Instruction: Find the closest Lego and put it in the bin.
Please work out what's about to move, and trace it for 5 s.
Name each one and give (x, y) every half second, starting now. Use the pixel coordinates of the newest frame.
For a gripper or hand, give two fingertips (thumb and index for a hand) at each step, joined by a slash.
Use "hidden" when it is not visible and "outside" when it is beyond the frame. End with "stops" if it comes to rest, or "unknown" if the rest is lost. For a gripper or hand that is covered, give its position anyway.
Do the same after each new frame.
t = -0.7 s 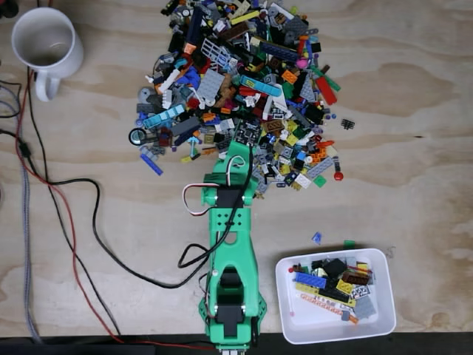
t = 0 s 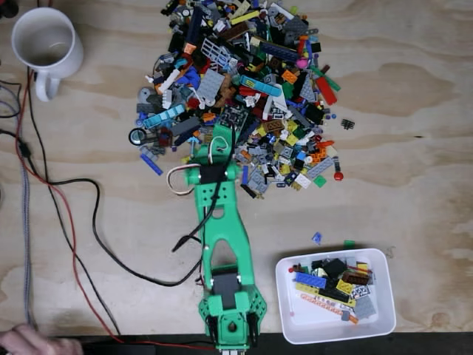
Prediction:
human hand: (3, 340)/(16, 353) (23, 332)/(37, 353) (37, 324)/(52, 352) (39, 325)/(50, 352) (29, 326)/(44, 353) (25, 325)/(42, 353) (24, 325)/(41, 353) (33, 321)/(48, 351) (31, 326)/(43, 352) outside outside
gripper: (220, 162)/(213, 173) (232, 149)/(220, 155) (236, 160)/(224, 165) (230, 156)/(229, 157) (229, 164)/(223, 167) (226, 163)/(217, 168) (225, 155)/(214, 160) (226, 157)/(214, 161) (228, 157)/(222, 159) (228, 164)/(222, 167) (309, 207)/(302, 208)

